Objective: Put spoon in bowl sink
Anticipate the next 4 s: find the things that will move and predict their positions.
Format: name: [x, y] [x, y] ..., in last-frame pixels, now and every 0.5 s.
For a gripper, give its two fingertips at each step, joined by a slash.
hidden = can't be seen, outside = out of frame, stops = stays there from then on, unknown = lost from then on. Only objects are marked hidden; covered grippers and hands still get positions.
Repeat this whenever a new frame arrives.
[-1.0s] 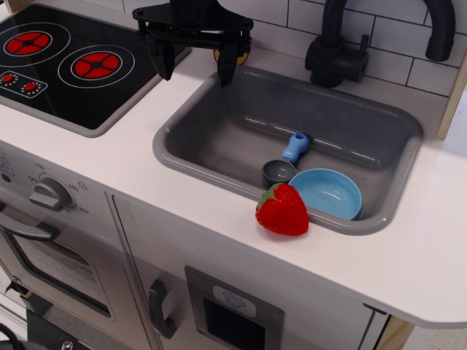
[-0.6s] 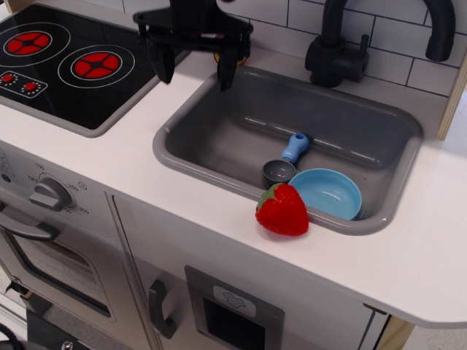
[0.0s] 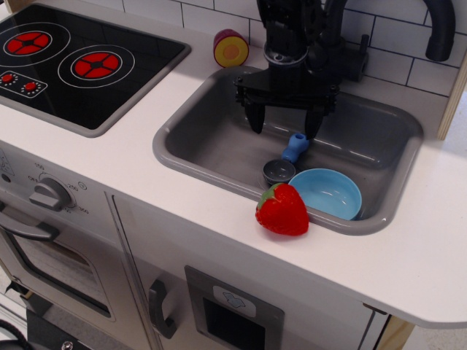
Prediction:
grey spoon with blue handle: [287, 160] [287, 160] [287, 160] [289, 162] [276, 136] [297, 147] [304, 163] [321, 184] [321, 184]
black robot gripper: [258, 133]/[310, 139] [276, 148]/[326, 158] [271, 152]/[316, 161] [281, 156]/[309, 162] [269, 133]/[296, 139] [287, 144]/[316, 148] [290, 155]/[320, 159] [304, 163]/[352, 167] [301, 152]/[360, 155]

